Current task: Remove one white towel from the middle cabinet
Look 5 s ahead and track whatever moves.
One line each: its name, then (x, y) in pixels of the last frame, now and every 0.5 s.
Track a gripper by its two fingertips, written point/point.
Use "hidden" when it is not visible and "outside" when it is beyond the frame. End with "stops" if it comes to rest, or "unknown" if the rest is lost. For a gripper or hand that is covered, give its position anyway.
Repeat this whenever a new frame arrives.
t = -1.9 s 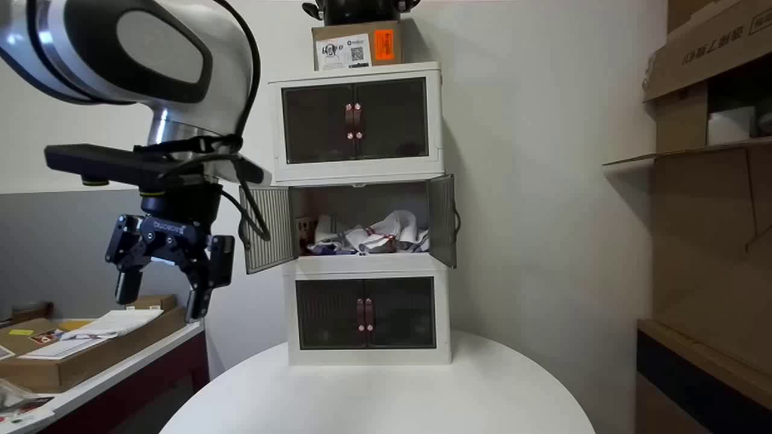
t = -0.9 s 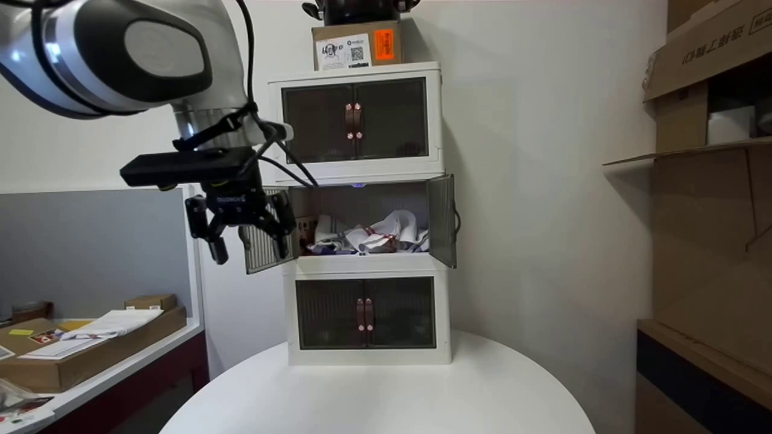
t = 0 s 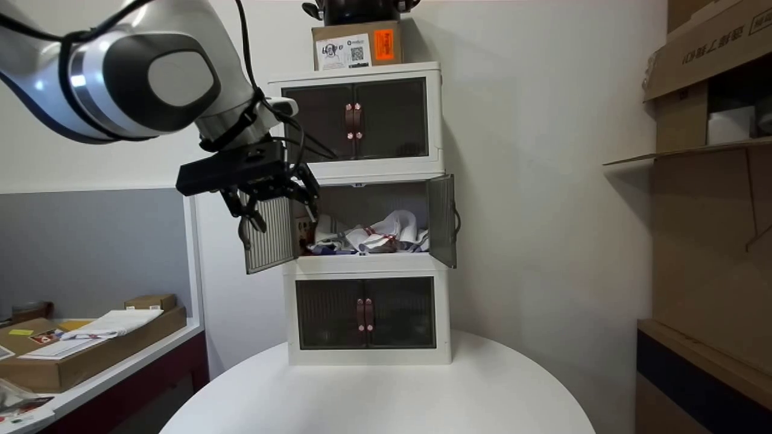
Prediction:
gripper: (314, 218)/(267, 229) (313, 223)/(272, 229) (346, 232)/(313, 227) (373, 247)/(345, 233) (382, 248)/(355, 231) (416, 235)/(388, 219) (408, 230)/(382, 215) (411, 232)/(388, 218) (409, 237)/(387, 224) (406, 241)/(384, 230) (400, 240)/(380, 229)

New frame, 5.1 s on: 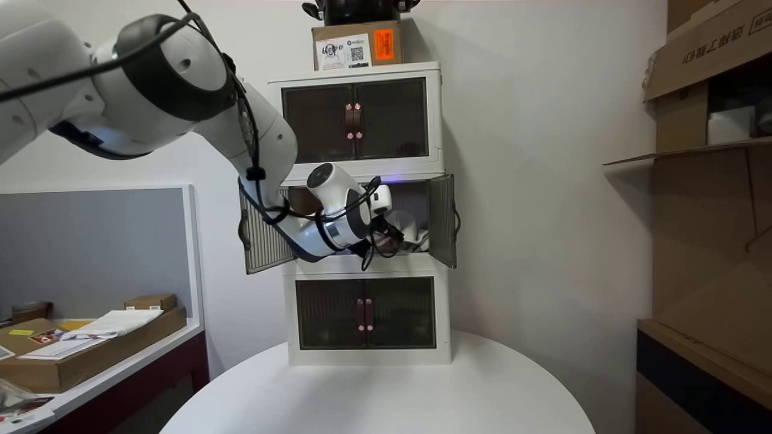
white towel with red stripes: (386, 234) (388, 234) (388, 234) (386, 234) (378, 234) (368, 232) (363, 237) (397, 301) (431, 364) (458, 415) hidden
gripper: (399, 240)/(379, 230) (392, 240)/(384, 236) (392, 237)/(391, 237) (383, 232)/(382, 232) (374, 213)/(373, 212) (366, 167)/(365, 166) (365, 165)/(364, 164) (419, 222)/(418, 221) (473, 317)/(471, 316) (470, 379)/(468, 377) (428, 379)/(426, 376)

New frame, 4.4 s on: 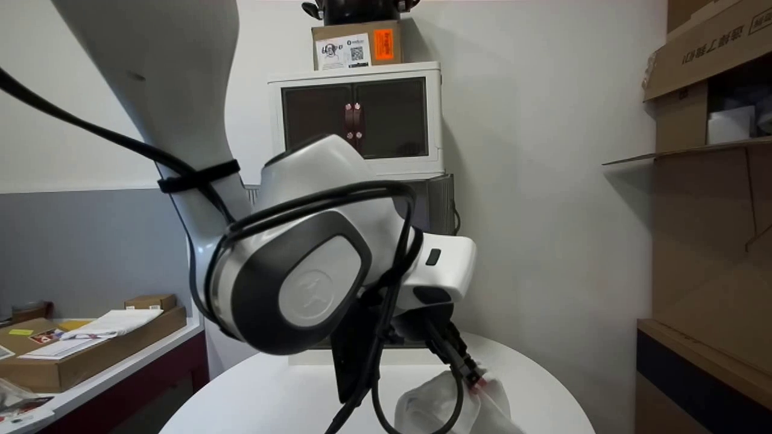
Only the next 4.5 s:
gripper: (474, 374)/(473, 372) (437, 382)/(436, 380) (410, 377)/(399, 360) (379, 363)/(359, 336) (353, 335)/(324, 321) (388, 287)/(350, 283) (372, 240)/(336, 230) (379, 221)/(340, 211) stops

